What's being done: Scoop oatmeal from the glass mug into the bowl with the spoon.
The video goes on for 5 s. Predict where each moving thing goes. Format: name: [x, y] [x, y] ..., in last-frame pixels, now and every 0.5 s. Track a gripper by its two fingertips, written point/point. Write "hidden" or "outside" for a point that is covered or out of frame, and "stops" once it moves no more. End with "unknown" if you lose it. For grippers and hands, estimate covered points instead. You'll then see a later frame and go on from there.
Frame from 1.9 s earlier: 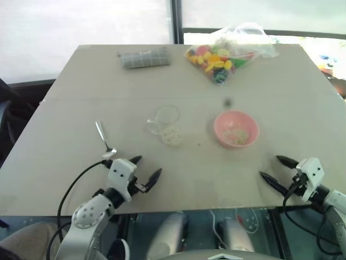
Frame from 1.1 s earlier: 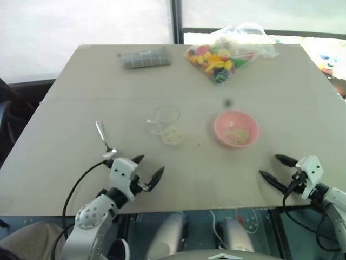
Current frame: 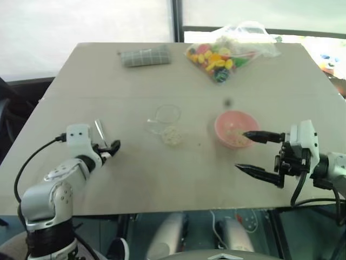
metal spoon: [105, 142] [101, 143] [99, 132] [144, 54] [188, 49] [197, 52] [200, 52] [209, 51] [240, 52] [258, 57] [263, 61]
glass mug: [167, 126] [167, 126] [167, 126] [166, 126] [159, 126] [156, 126] [155, 126] [155, 126] [154, 126] [156, 125] [158, 125]
left gripper: [92, 142]/[119, 141] [96, 144]/[105, 142] [96, 134]/[101, 133] [138, 58]/[143, 58] [178, 54]/[182, 57] [188, 57]/[192, 60] [190, 58]/[194, 61] [185, 48]/[192, 61] [160, 18]/[176, 33] [126, 88]/[141, 95] [127, 115]/[140, 120]
right gripper: [235, 165]/[242, 134] [238, 163]/[245, 132] [239, 150]/[245, 123] [208, 77]/[221, 63] [201, 32]/[200, 19] [209, 35]/[205, 20] [211, 40]/[208, 30] [230, 36]/[228, 27] [265, 40]/[264, 31] [284, 43]/[285, 35] [289, 47]/[290, 39]

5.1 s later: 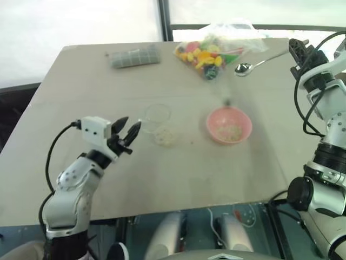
metal spoon: [264, 61] [264, 60] [251, 64] [225, 69] [198, 74] [195, 106] [201, 97] [210, 87] [214, 84] [220, 90] [225, 90]
glass mug: [159, 125] [161, 126] [165, 124] [173, 116] [181, 107] [185, 107] [187, 107] [194, 105] [195, 105] [197, 105] [200, 105]
left gripper: [129, 116]/[141, 121] [141, 115]/[147, 119] [150, 111]/[153, 115] [160, 101]/[163, 104] [169, 90]/[172, 94] [175, 90]/[178, 93] [175, 89]/[178, 92] [181, 89]/[183, 92] [183, 87]/[185, 90] [185, 87]/[188, 90] [187, 88]/[190, 91]
right gripper: [290, 48]/[291, 40] [290, 45]/[291, 36] [273, 45]/[272, 36] [238, 47]/[237, 39] [204, 48]/[202, 43] [197, 92]/[195, 87] [214, 81]/[211, 76] [224, 69]/[223, 63] [229, 64]/[227, 58] [241, 77]/[239, 70] [248, 80]/[247, 73]

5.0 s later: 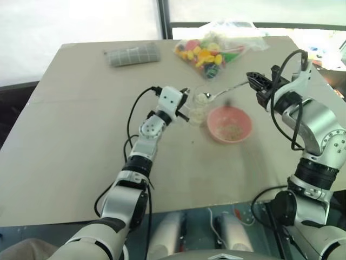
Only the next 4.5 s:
metal spoon: [225, 90] [234, 87] [246, 99] [248, 104] [229, 93] [210, 82] [203, 97] [201, 106] stops
glass mug: [200, 105] [200, 105] [197, 104] [194, 103] [193, 104] [192, 105] [192, 108] [194, 110] stops
left gripper: [187, 88]/[190, 91] [187, 88]/[190, 91] [184, 88]/[186, 92] [180, 89]/[183, 92] [179, 91]/[182, 94] [177, 93]/[180, 97] [177, 96]/[181, 100] [175, 97]/[186, 104] [156, 117]/[172, 123] [137, 140]/[157, 145]
right gripper: [248, 80]/[247, 73] [260, 76]/[259, 69] [268, 87]/[267, 80] [263, 89]/[262, 82] [245, 75]/[242, 68] [226, 61]/[223, 54] [219, 64]/[217, 55] [228, 54]/[226, 44] [245, 89]/[251, 78] [264, 134]/[284, 124]

